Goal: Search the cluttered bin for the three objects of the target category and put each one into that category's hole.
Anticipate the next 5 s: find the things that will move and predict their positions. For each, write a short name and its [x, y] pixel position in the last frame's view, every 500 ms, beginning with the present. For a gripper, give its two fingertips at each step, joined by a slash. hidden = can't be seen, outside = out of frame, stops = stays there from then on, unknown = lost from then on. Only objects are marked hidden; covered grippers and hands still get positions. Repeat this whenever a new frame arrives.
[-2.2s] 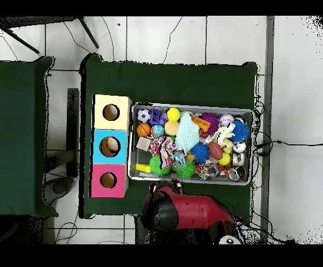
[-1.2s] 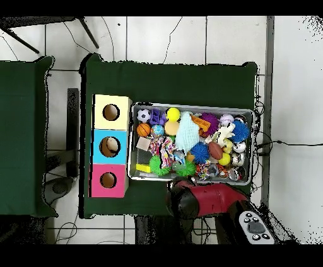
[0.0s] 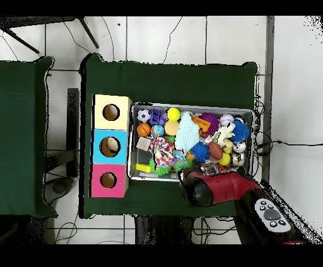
gripper: [186, 168]/[194, 165] [186, 165]/[195, 162] [195, 163]/[204, 160] [193, 159]/[202, 156] [189, 158]/[198, 155] [186, 158]/[195, 154] [188, 156]/[196, 153] [190, 155]/[199, 152] stops

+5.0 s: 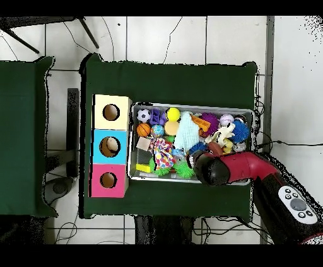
dark blue cup: hidden hidden hidden hidden hidden hidden hidden hidden [34, 43] [51, 50] [79, 61]
gripper: [191, 155]/[200, 151] [193, 154]/[202, 151] [195, 154]/[203, 151] [195, 151]/[203, 148] [195, 151]/[204, 148] [202, 152]/[210, 149] [203, 153]/[212, 149] [199, 155]/[208, 151] [198, 153]/[207, 149] [197, 152]/[205, 149] [201, 149]/[201, 149]

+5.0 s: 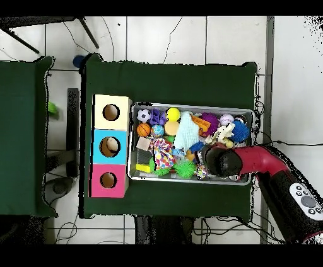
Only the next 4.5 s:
blue spiky ball: [198, 149] [199, 149] [197, 147] [190, 140] [171, 135] [154, 132] [146, 134] hidden hidden [154, 139]
dark blue cup: [79, 61] [71, 57] [71, 49] [77, 46] [83, 49] [85, 56] [81, 62] [77, 63] [73, 62] [70, 59]
turquoise cup: hidden hidden [141, 59] [129, 58] hidden hidden hidden hidden hidden hidden
gripper: [201, 150]/[201, 150] [203, 149]/[203, 149] [203, 148]/[203, 148] [197, 139]/[197, 139] [175, 133]/[175, 133] [152, 132]/[152, 132] [149, 134]/[149, 134] [155, 139]/[155, 139] [153, 141]/[162, 136] [154, 138]/[164, 133]

